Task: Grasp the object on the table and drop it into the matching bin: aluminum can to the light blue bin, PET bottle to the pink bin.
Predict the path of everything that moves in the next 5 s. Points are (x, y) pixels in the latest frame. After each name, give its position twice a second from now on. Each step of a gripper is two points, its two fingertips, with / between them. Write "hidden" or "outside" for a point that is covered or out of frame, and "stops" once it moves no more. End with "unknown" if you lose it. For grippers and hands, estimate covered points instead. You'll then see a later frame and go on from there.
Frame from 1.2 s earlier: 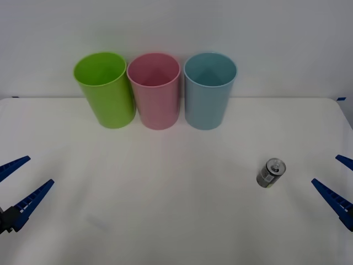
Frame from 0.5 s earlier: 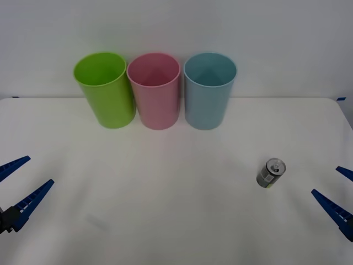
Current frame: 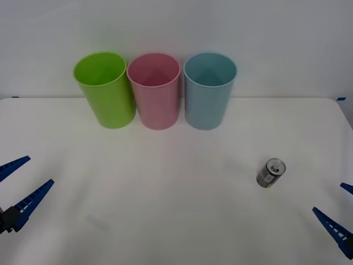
black aluminum can: (271, 173) (271, 173) (271, 173) (271, 173) (271, 173) (271, 173) (270, 173) (269, 174) (267, 171) (267, 161) (266, 142)
robot's right gripper: (317, 207)/(342, 185) (306, 217)/(329, 196) (289, 209)/(311, 190) (272, 196)/(296, 180) (259, 184)/(284, 170) (250, 175)/(276, 163) (247, 173)/(273, 161) (254, 170)/(268, 163) (259, 166)/(261, 165) (259, 155)/(261, 154) (256, 135)/(258, 134)

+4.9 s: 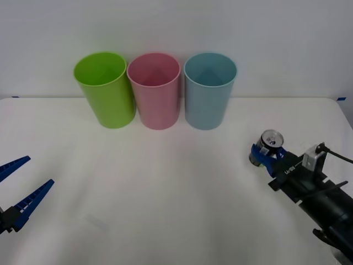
black aluminum can: (266, 148) (264, 124) (256, 92) (245, 65) (234, 48) (216, 45) (213, 49) (211, 57) hidden hidden hidden
robot's right gripper: (256, 141)/(258, 140) (253, 119)/(254, 117) (244, 84)/(246, 83) (234, 56)/(236, 55) (225, 40)/(228, 39) (208, 38)/(211, 38) (206, 39)/(209, 38) (199, 40)/(223, 36) (209, 54)/(240, 46) (226, 79)/(257, 66) (246, 118)/(276, 100)

